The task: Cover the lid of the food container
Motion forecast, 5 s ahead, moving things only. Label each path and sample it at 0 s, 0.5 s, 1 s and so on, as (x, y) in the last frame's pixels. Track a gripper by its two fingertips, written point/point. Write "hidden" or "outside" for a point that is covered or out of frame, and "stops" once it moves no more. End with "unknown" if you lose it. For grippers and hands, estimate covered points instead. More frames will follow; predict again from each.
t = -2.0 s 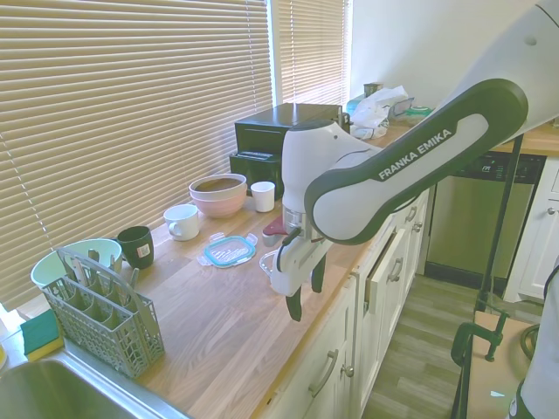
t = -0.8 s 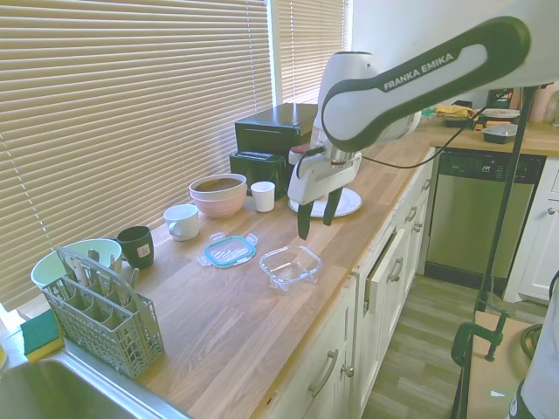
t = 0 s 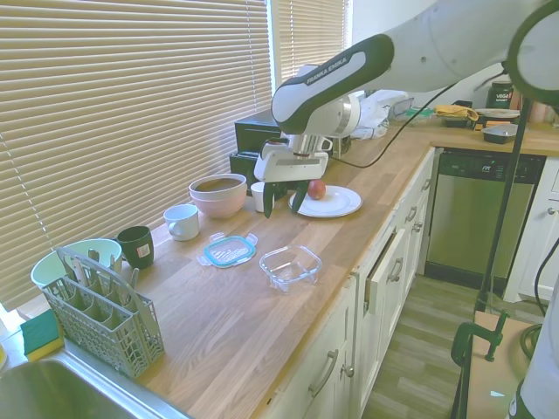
gripper: (293, 212)/(269, 215) (279, 221)/(255, 223) (266, 230)/(242, 230) (265, 235)/(241, 234) (258, 234)/(234, 233) (253, 238)/(230, 237) (252, 239)/(229, 237) (252, 240)/(235, 238) (252, 240)/(245, 239) (250, 240)/(250, 240) (255, 232)/(255, 232)

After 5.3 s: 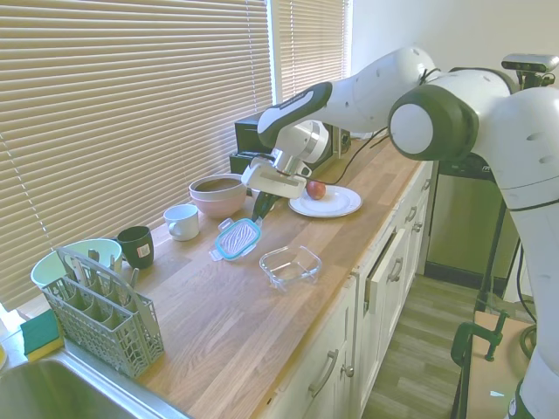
clear lid with blue rim: (238, 238) (261, 217) (285, 211) (303, 217) (311, 222) (311, 223) (315, 227) (317, 231) (309, 228) (292, 234) (280, 241)
clear glass food container: (291, 268) (291, 268) (291, 268) (291, 268) (291, 268) (291, 268) (291, 268) (291, 268) (289, 268) (283, 270) (277, 273)
gripper: (258, 218)/(258, 218) (270, 194)/(270, 194) (292, 182)/(292, 182) (313, 191)/(313, 191) (321, 199)/(321, 199) (314, 197)/(314, 197) (317, 199)/(317, 199) (324, 206)/(324, 206) (311, 199)/(311, 199) (286, 208)/(286, 208) (264, 217)/(264, 217)

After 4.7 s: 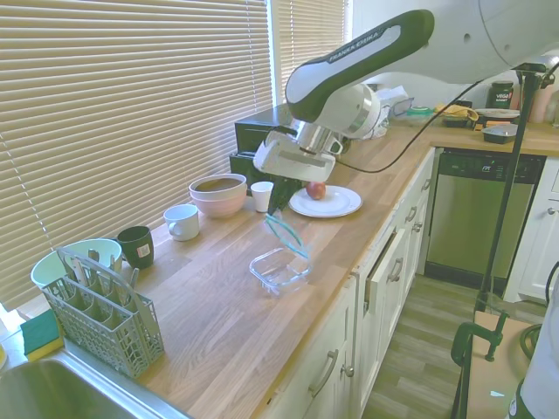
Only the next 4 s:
clear lid with blue rim: (286, 237) (277, 244) (274, 258) (273, 264) (273, 268) (274, 266) (275, 263) (275, 261) (275, 258)
clear glass food container: (280, 271) (275, 274) (272, 278) (272, 278) (273, 276) (274, 274) (275, 272) (277, 269) (278, 267)
gripper: (278, 212)/(278, 212) (259, 223)/(259, 223) (246, 243)/(246, 243) (244, 261)/(244, 261) (245, 272)/(245, 272) (246, 273)/(246, 273) (248, 270)/(248, 270) (248, 268)/(248, 268) (251, 265)/(246, 269)

